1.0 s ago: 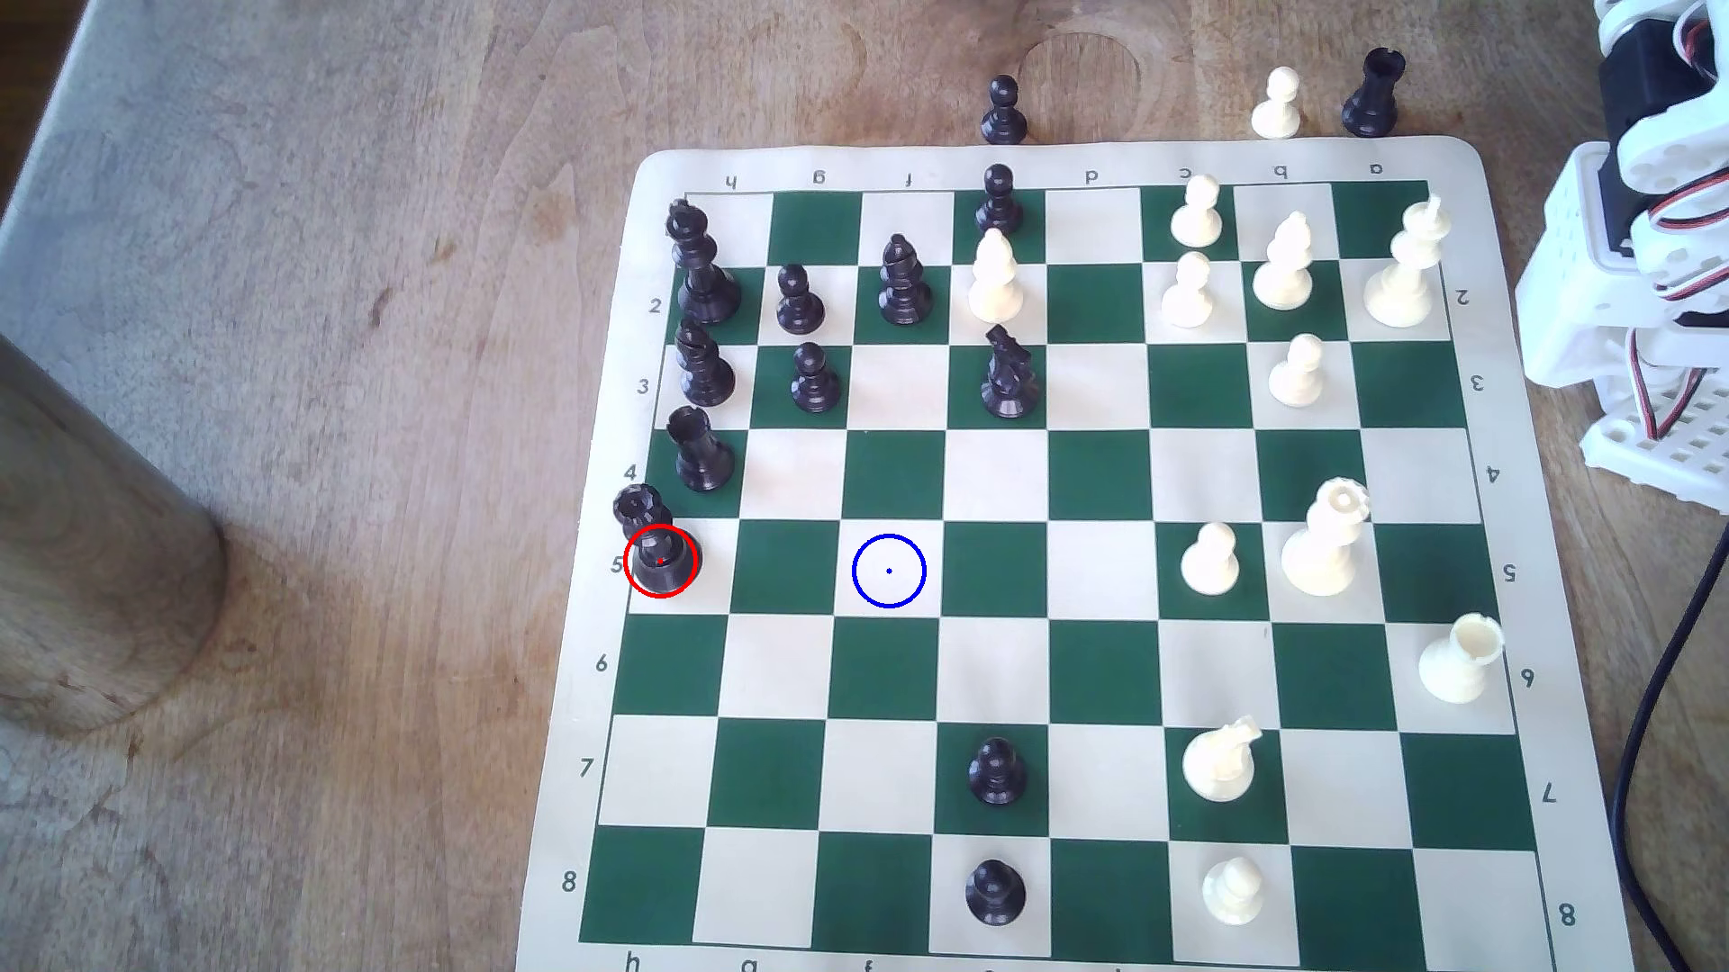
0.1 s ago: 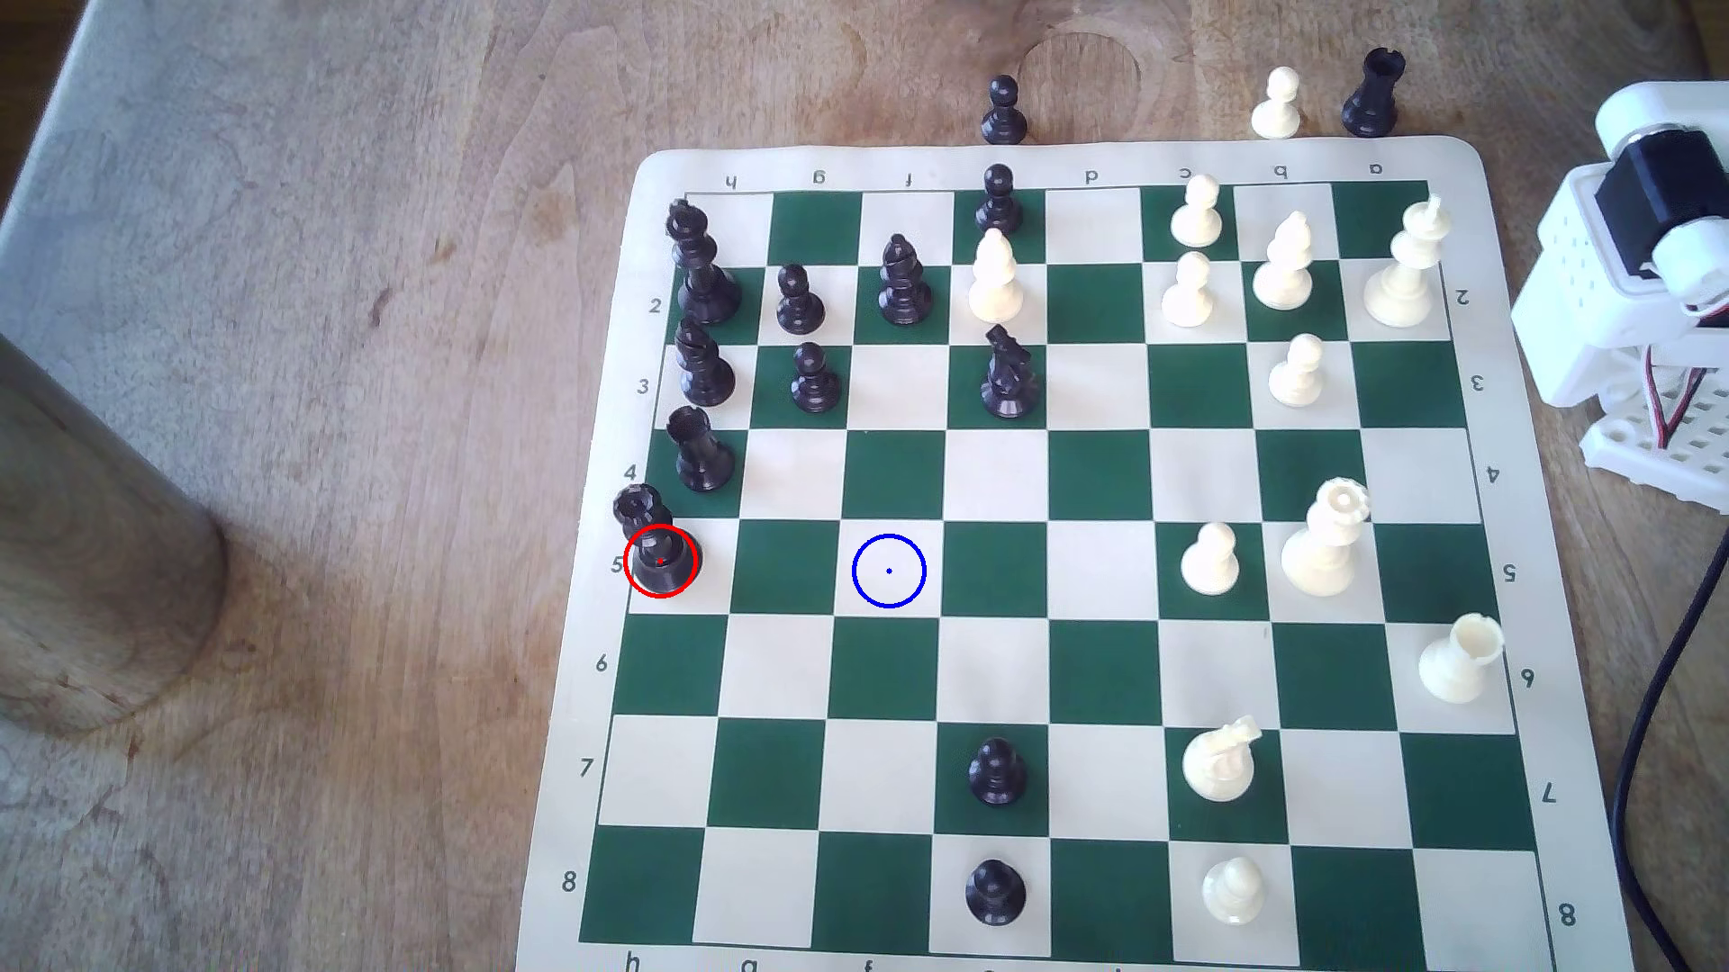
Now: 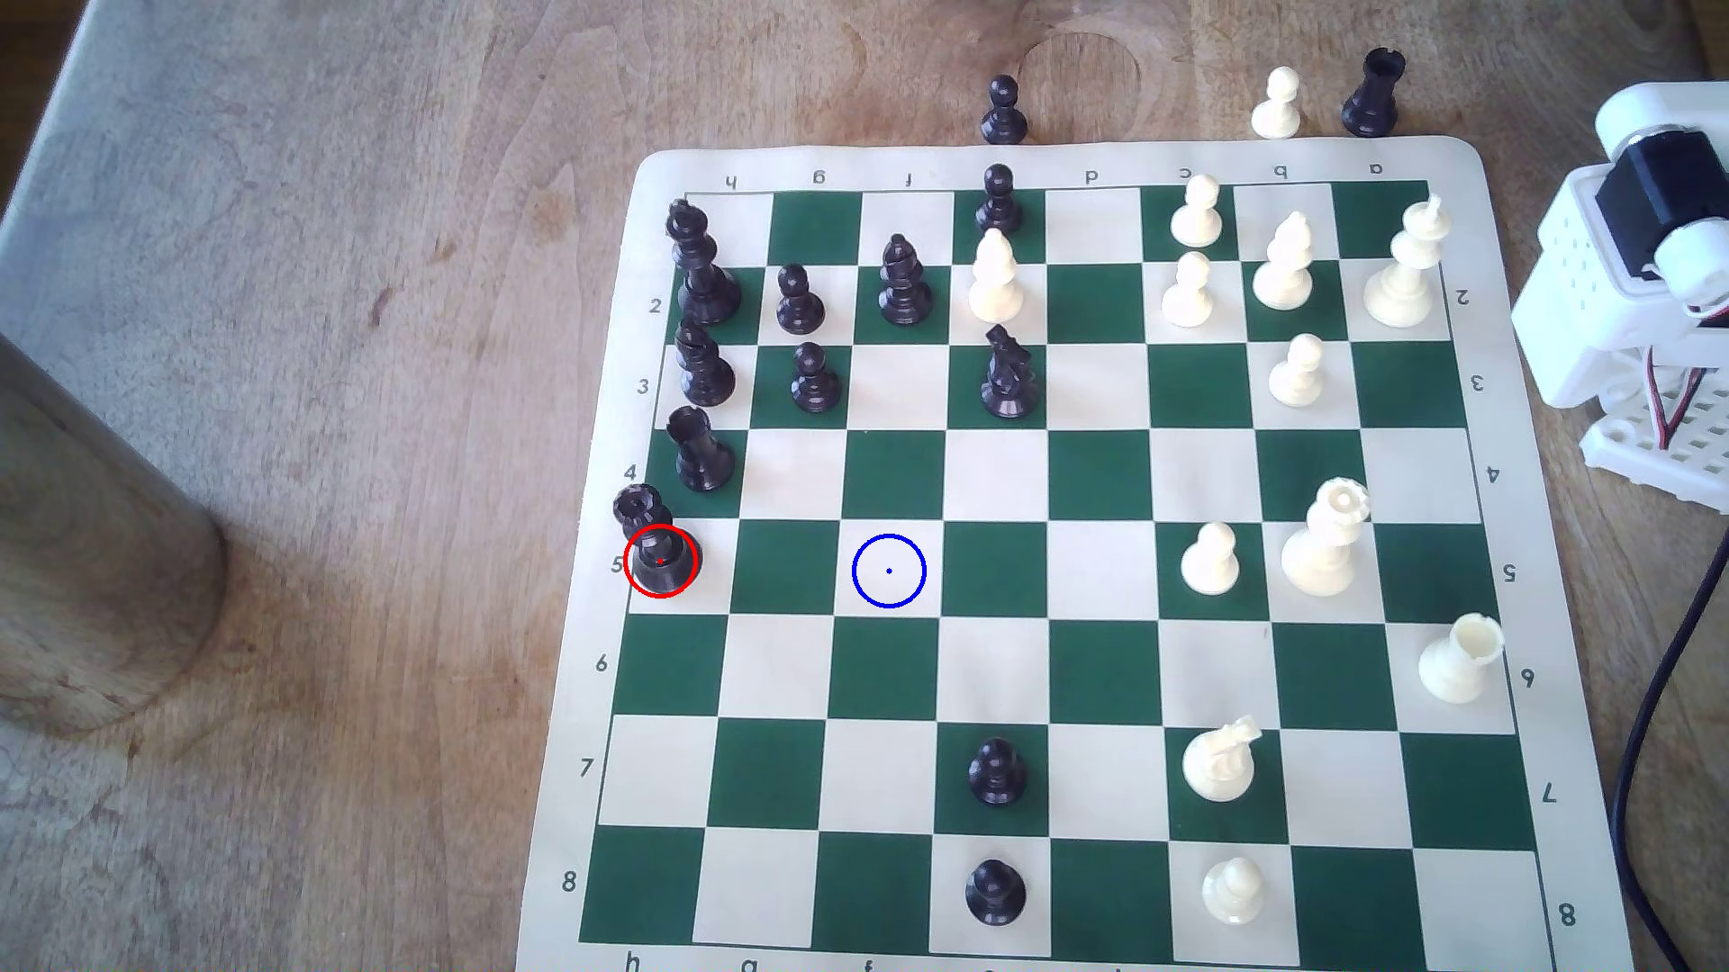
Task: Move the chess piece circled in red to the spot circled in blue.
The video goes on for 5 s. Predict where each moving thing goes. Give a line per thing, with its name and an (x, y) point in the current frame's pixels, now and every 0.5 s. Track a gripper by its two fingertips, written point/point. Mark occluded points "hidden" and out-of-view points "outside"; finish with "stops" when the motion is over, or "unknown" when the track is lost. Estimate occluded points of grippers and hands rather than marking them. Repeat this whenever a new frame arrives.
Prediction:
black chess queen: (654, 543) (654, 543) (654, 543) (654, 543) (654, 543) (654, 543) (654, 543) (654, 543) (654, 539) (651, 522) (638, 512)
gripper: outside (1184, 186)/(1184, 187) (1027, 351)/(1029, 355) (853, 418)/(853, 420) (729, 451)/(728, 455) (697, 464)/(689, 503) (677, 484)/(668, 526) (664, 510)/(656, 552) (628, 498)/(618, 542) (619, 491)/(618, 497) (593, 480)/(592, 487)

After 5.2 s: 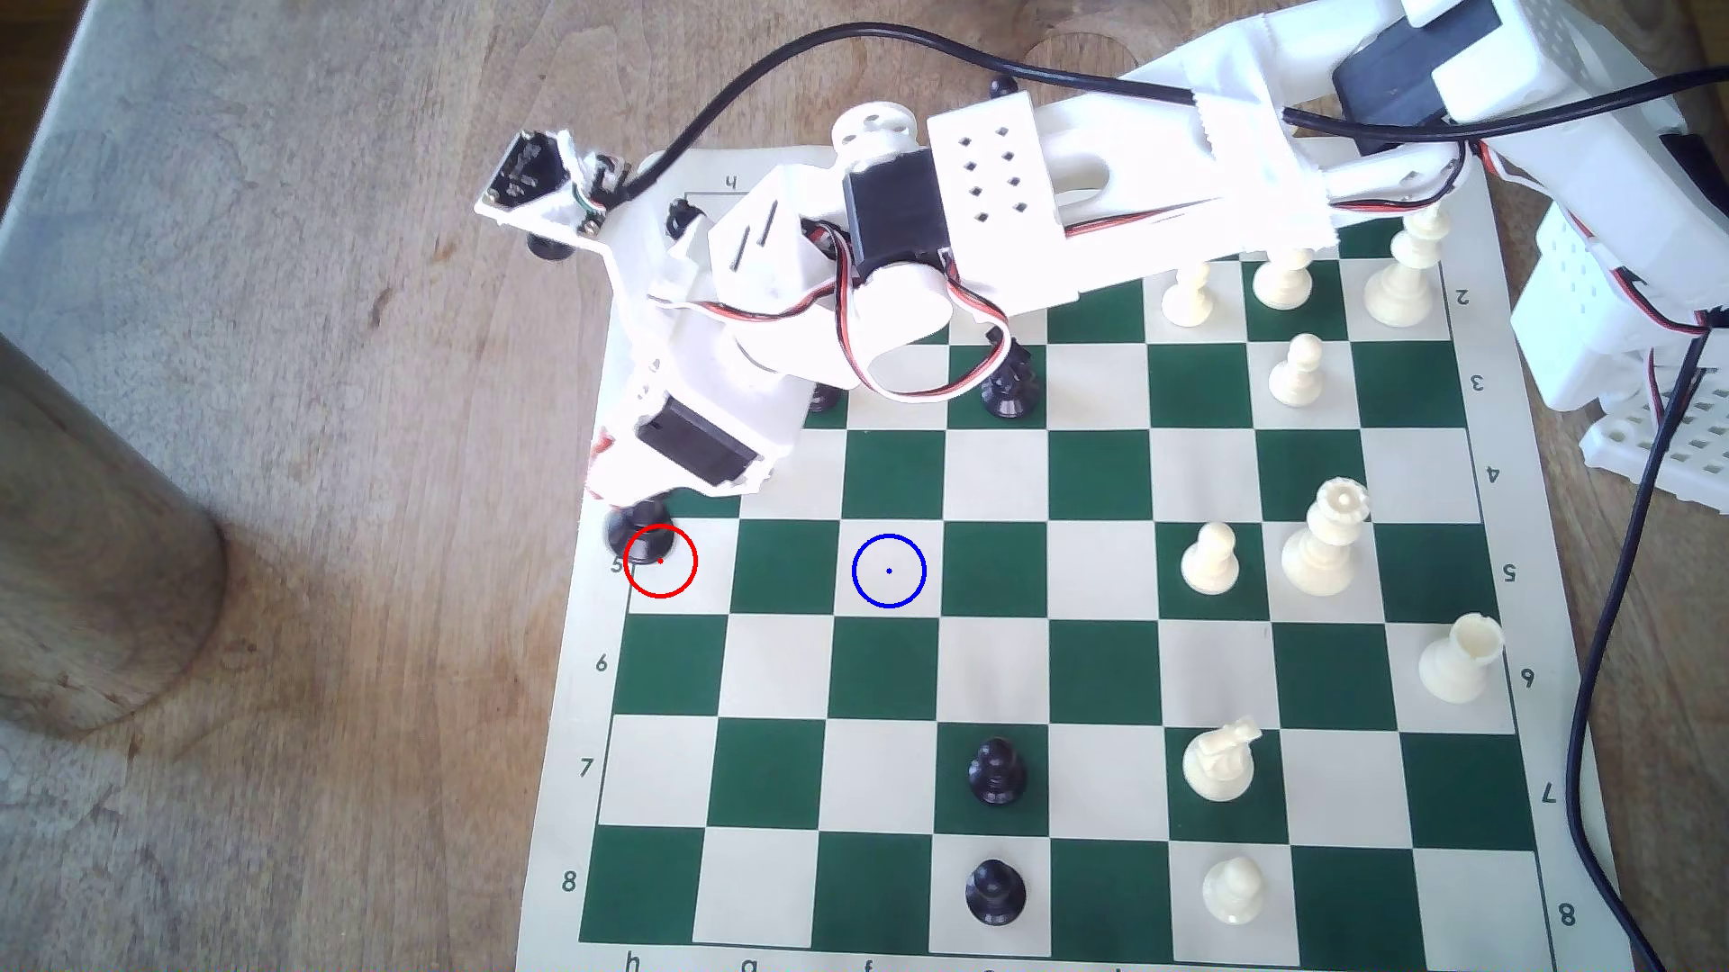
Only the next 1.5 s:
black chess queen: (632, 508) (686, 524) (754, 521) (821, 519)
gripper: (590, 473)/(589, 480) (641, 490)/(640, 497) (763, 515)/(763, 523) (766, 484)/(766, 491)

